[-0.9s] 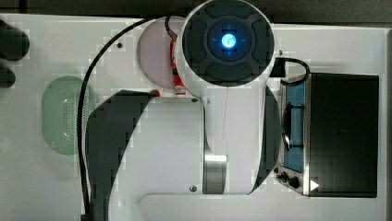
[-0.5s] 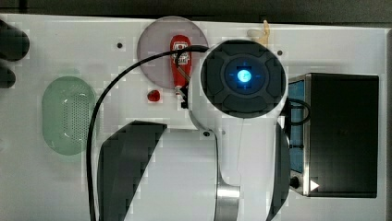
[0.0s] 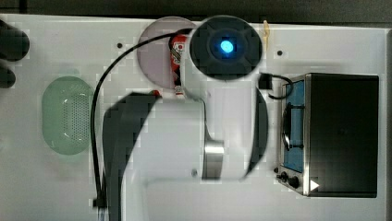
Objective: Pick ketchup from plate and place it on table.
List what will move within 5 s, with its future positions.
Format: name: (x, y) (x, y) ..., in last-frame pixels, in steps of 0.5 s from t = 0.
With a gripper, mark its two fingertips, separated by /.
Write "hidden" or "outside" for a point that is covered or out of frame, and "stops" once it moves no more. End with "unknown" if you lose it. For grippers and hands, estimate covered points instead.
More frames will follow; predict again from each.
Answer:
red ketchup bottle: (180, 63) hidden hidden hidden hidden hidden hidden hidden hidden hidden (212, 120)
gripper: (218, 113)/(190, 85) (201, 98)/(174, 83) (200, 85)/(173, 79) (198, 72)/(173, 68) (195, 72)/(171, 70) (192, 63)/(174, 62) (193, 66)/(176, 65) (206, 68)/(184, 64) (221, 89)/(198, 78) (220, 126)/(202, 114) (216, 138)/(199, 126)

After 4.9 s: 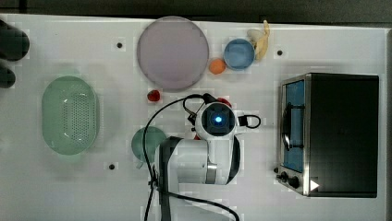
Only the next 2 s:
gripper: (216, 136)/(200, 125) (219, 139)/(197, 124) (227, 129)/(203, 110) (239, 102)/(209, 74) (240, 116)/(207, 86)

